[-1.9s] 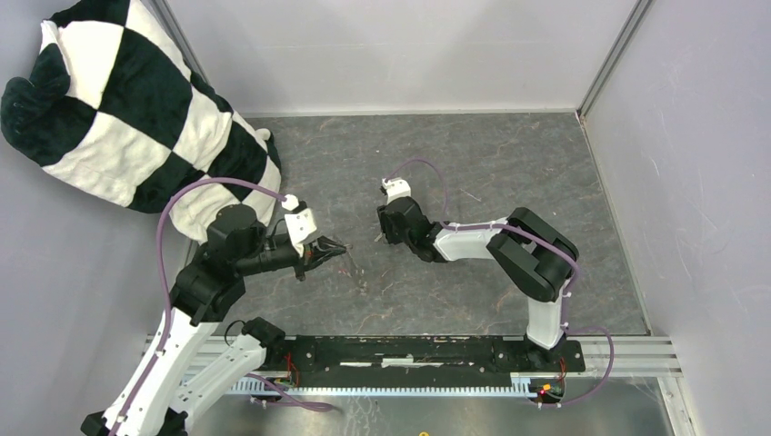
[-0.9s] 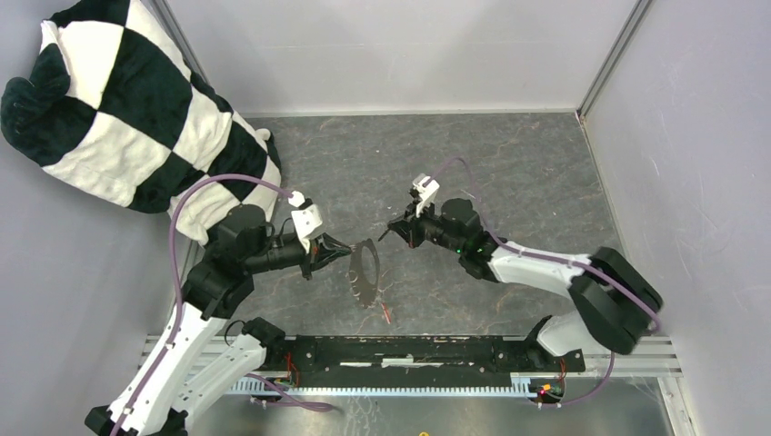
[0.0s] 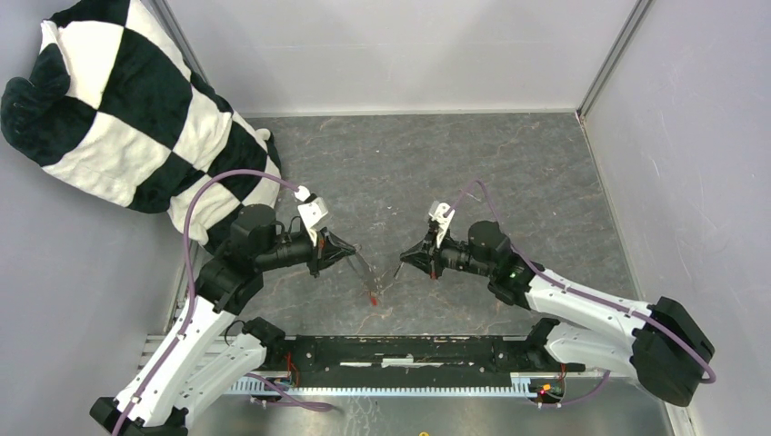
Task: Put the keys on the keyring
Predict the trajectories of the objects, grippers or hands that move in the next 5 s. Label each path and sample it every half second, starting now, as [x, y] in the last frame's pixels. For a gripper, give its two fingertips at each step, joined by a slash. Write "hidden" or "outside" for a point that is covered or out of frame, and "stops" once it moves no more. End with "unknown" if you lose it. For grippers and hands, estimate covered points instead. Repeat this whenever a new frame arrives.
metal keyring plate with red tag: [367, 275] [357, 265] [357, 264] [362, 268] [360, 264] [356, 260] [356, 261] [357, 263] [353, 264] [355, 266] [359, 253]
key with black tag: [398, 269] [419, 267] [409, 263] [410, 263] [410, 263] [410, 263] [410, 263] [410, 263] [408, 263] [407, 264] [387, 262]
robot's left gripper: [355, 249]/[355, 249] [351, 245]/[351, 245] [351, 243]/[351, 243] [351, 242]/[351, 242] [351, 239]/[351, 239] [351, 239]/[351, 239] [350, 239]/[350, 239] [349, 240]/[349, 240] [347, 244]/[347, 244] [348, 244]/[348, 244] [353, 231]/[353, 231]
robot's right gripper: [401, 256]/[401, 256] [420, 255]/[420, 254] [403, 250]/[418, 238] [418, 258]/[428, 248] [416, 260]/[421, 253] [419, 260]/[422, 256] [420, 262]/[422, 260] [420, 262]/[421, 261] [418, 261]/[418, 261] [413, 259]/[413, 259] [392, 258]/[392, 258]

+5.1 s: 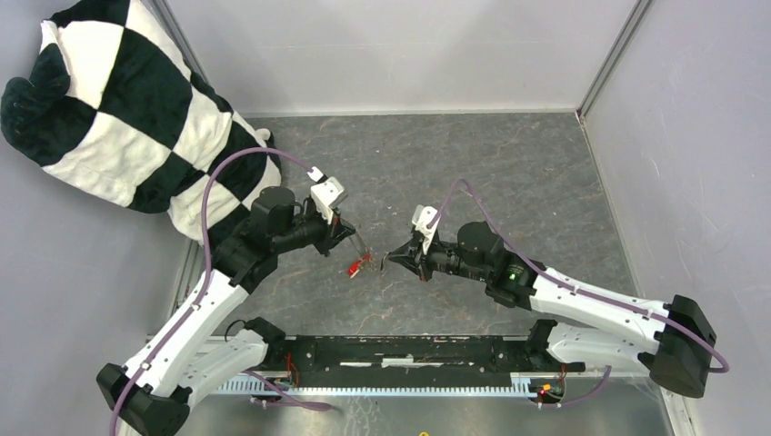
metal keyring plate with red tag: [360, 251] [371, 252] stops
key with black tag: [383, 261] [375, 247] [388, 236] [394, 225] [376, 236] stops
robot's right gripper: [389, 255]/[389, 255] [377, 239]/[377, 239] [394, 226]/[394, 226] [401, 225]/[401, 225] [381, 231]/[381, 231] [376, 232]/[376, 232] [377, 228]/[377, 228] [378, 226]/[378, 226] [374, 228]/[374, 228] [375, 228]/[375, 228] [382, 227]/[382, 227]

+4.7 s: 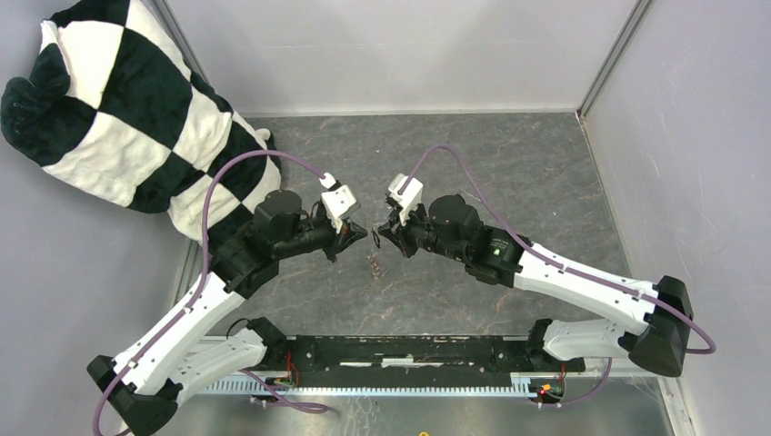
metal keyring plate with red tag: [373, 253] [374, 253] [379, 258] [384, 274] [385, 278] [385, 272] [386, 270] [386, 274] [382, 274] [385, 271] [390, 267]
key with black tag: [376, 237] [374, 239] [379, 244] [387, 259] [389, 264] [390, 262] [390, 262] [389, 264] [387, 267] [389, 257] [392, 250]
robot's left gripper: [367, 232]/[367, 232] [367, 233]/[367, 233] [371, 231]/[371, 231] [380, 252]/[380, 252] [381, 256]/[381, 256] [380, 255]/[380, 255] [382, 247]/[382, 258] [384, 252]/[383, 257] [382, 257]/[382, 257] [381, 249]/[381, 249] [391, 237]/[391, 237]
robot's right gripper: [380, 228]/[380, 228] [384, 226]/[384, 226] [390, 230]/[395, 223] [393, 249]/[395, 226] [388, 261]/[387, 242] [383, 252]/[383, 252] [387, 250]/[387, 250] [385, 255]/[385, 255] [383, 258]/[383, 258] [398, 240]/[401, 225] [394, 246]/[396, 235]

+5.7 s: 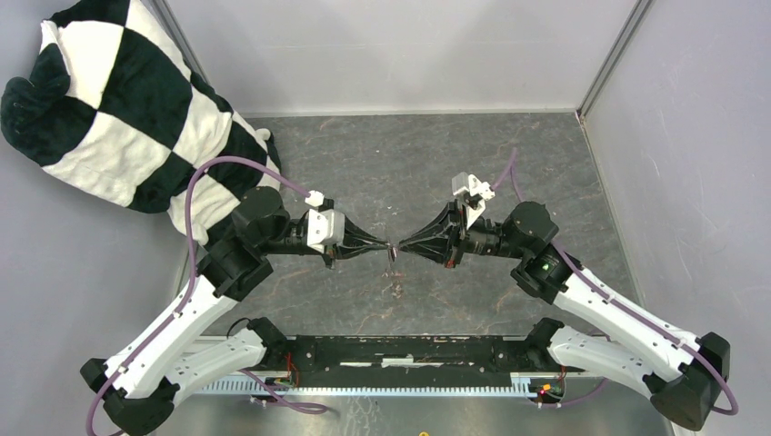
robot's right gripper: [399, 244]/[399, 244] [399, 259]/[400, 239] [391, 252]/[394, 238] [388, 242]/[390, 237] [393, 245]/[395, 240] [394, 243]/[399, 225] [389, 244]/[391, 231] [388, 247]/[389, 243] stops

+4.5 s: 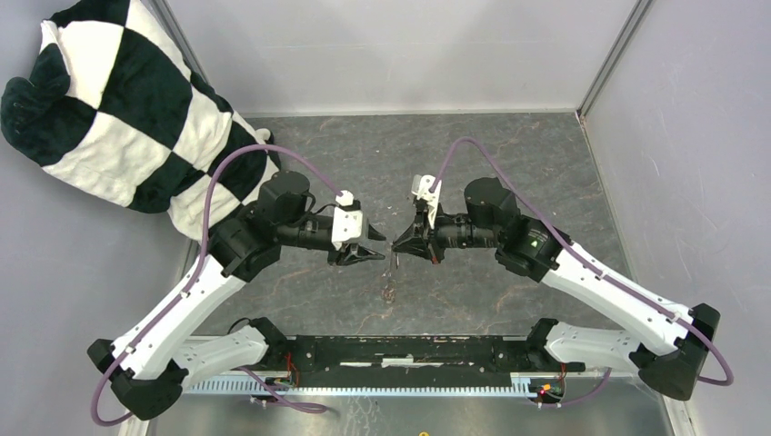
metal keyring plate with red tag: [389, 272] [388, 271] [387, 271] [388, 267] [393, 256] [398, 245] [397, 245] [397, 246] [393, 248] [393, 250] [390, 255]
key with black tag: [396, 260] [393, 260] [392, 261] [393, 258] [398, 248] [402, 239] [402, 234] [402, 235] [400, 241] [399, 244] [397, 250]
robot's left gripper: [386, 241]/[385, 256] [386, 238]/[386, 254] [384, 251]/[384, 251] [385, 248]/[385, 248] [390, 243]/[390, 243] [397, 224]/[397, 224] [397, 224]/[397, 224] [395, 224]/[395, 224] [394, 227]/[394, 227] [394, 232]/[394, 232] [394, 241]/[394, 241]
robot's right gripper: [393, 247]/[393, 247] [391, 246]/[391, 246] [388, 249]/[388, 249] [388, 248]/[388, 248] [402, 241]/[407, 224] [408, 240]/[411, 225] [404, 238]/[406, 225] [402, 230]/[402, 230] [403, 243]/[403, 242] [409, 230]/[412, 210] [395, 240]/[395, 231]

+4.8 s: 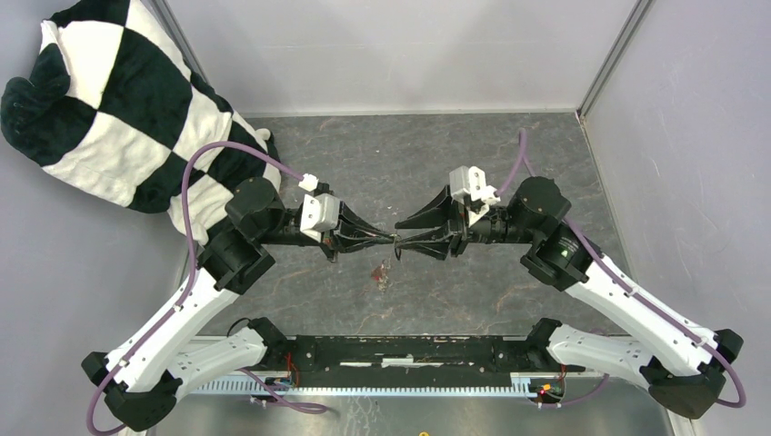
metal keyring plate with red tag: [389, 253] [392, 259] [396, 261] [394, 257] [396, 265] [396, 263] [396, 260] [400, 246] [406, 231] stops
key with black tag: [398, 249] [397, 252] [398, 252] [402, 251] [402, 252] [400, 255] [398, 250] [403, 240] [413, 217] stops
robot's left gripper: [394, 239]/[394, 239] [393, 243]/[393, 243] [393, 241]/[393, 241] [390, 232]/[389, 245] [393, 232]/[390, 246] [396, 243]/[395, 248] [393, 242]/[393, 242] [400, 230]/[400, 230] [408, 206]/[408, 206] [406, 213]/[406, 213] [405, 212]/[405, 212]
robot's right gripper: [396, 242]/[396, 226] [395, 236]/[395, 236] [398, 234]/[398, 234] [399, 239]/[399, 239] [399, 238]/[399, 238] [395, 243]/[395, 243] [394, 242]/[394, 242] [419, 231]/[426, 212] [411, 228]/[420, 210] [409, 217]/[416, 205] [417, 210]/[417, 210]

